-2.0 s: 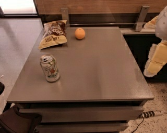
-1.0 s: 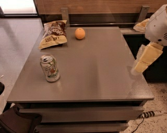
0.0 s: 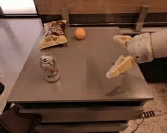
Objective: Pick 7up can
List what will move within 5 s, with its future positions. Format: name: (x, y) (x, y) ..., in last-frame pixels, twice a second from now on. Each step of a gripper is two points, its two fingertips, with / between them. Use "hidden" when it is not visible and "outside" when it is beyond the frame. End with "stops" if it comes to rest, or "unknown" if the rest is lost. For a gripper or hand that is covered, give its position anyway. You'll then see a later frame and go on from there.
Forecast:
robot gripper: (108, 76)/(114, 38) (102, 75)/(106, 39) (97, 76)/(102, 40) (90, 75)/(96, 41) (88, 75)/(96, 42) (81, 74)/(89, 40) (71, 76)/(79, 41) (60, 84)/(68, 48) (50, 87)/(59, 51) (46, 81)/(54, 55) (42, 75)/(49, 59)

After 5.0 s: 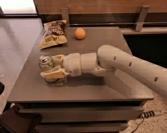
7up soda can: (49, 69) (49, 68) (49, 68) (49, 64) (51, 51) (52, 47) (52, 44) (52, 36) (53, 32) (54, 29) (56, 27)
robot gripper: (42, 75)/(49, 59) (42, 74)/(48, 58) (42, 74)/(48, 58) (42, 70)/(49, 53) (43, 58)/(51, 39) (43, 53)/(52, 36) (42, 50)/(51, 34) (46, 48)/(52, 26) (49, 45)/(52, 21) (51, 42)/(53, 18) (54, 40)/(53, 15)

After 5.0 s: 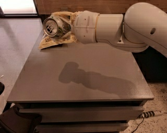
7up soda can: (56, 27) (58, 29) (57, 31) (56, 33) (56, 32) (57, 33) (55, 33) (57, 38) (58, 43) (62, 52) (66, 61)
robot gripper: (54, 40)/(53, 15) (57, 41)/(53, 17) (57, 43)/(52, 20) (58, 42)/(50, 24) (56, 39)/(47, 27) (56, 36)/(47, 31) (54, 35)/(44, 33) (52, 42)/(53, 38) (49, 50)/(61, 42) (54, 58)/(65, 49) (58, 65)/(70, 57)

